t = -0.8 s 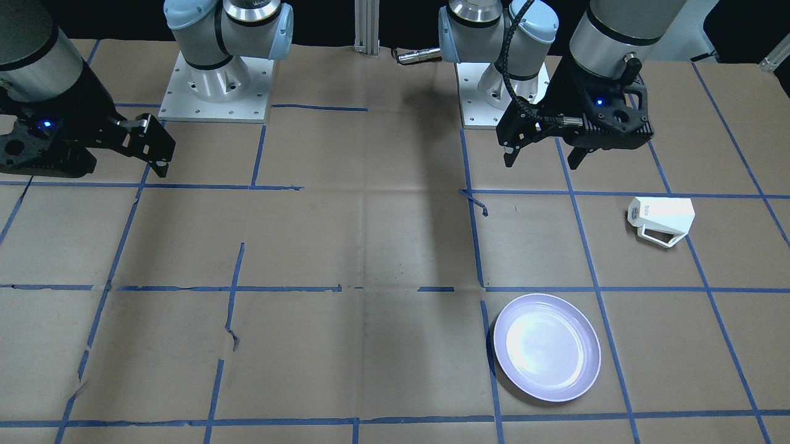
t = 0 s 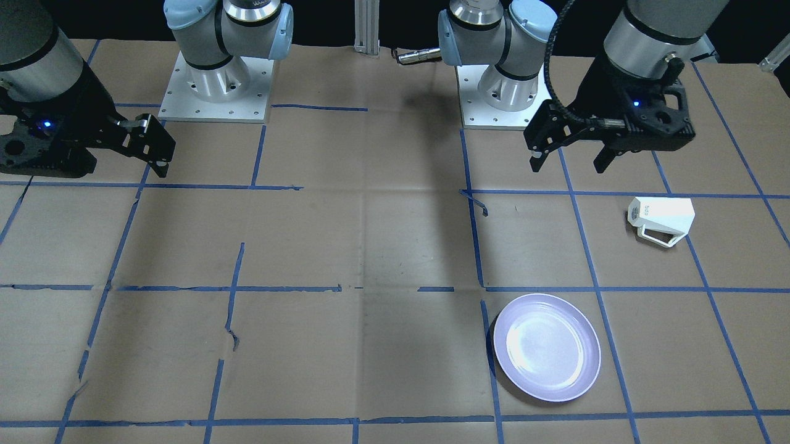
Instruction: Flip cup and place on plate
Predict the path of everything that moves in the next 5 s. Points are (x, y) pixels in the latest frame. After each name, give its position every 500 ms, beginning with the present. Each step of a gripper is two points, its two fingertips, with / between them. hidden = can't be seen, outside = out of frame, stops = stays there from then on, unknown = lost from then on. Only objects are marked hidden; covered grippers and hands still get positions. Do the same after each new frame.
robot's left gripper: (595, 170)/(537, 168) (679, 161)/(623, 160) (752, 141)/(702, 141) outside/(751, 147) (773, 185)/(742, 170) (740, 200)/(717, 178) (708, 205)/(694, 180) (689, 212)/(680, 188) (681, 215)/(675, 191) (671, 208)/(668, 195) (675, 197)/(675, 196)

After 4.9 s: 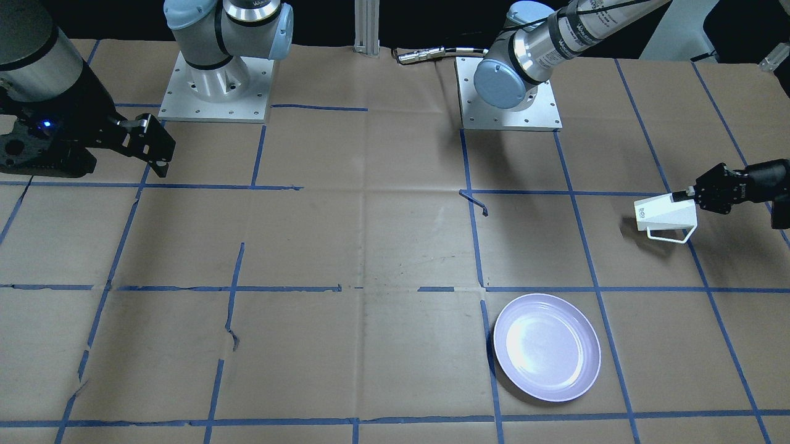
white faceted cup with handle: (667, 216) (657, 229) (647, 241) (631, 261) (600, 299) (569, 336) (556, 334) (552, 330) (552, 327) stops
robot's left gripper: (673, 199)/(673, 197) (681, 193)/(681, 192) (666, 206)/(665, 205) (623, 244)/(621, 243) (588, 288)/(585, 288) (557, 317)/(555, 316) (542, 317)/(539, 316) (538, 314)/(533, 312) (558, 306)/(523, 293) (570, 256)/(515, 244) (567, 192)/(509, 181)

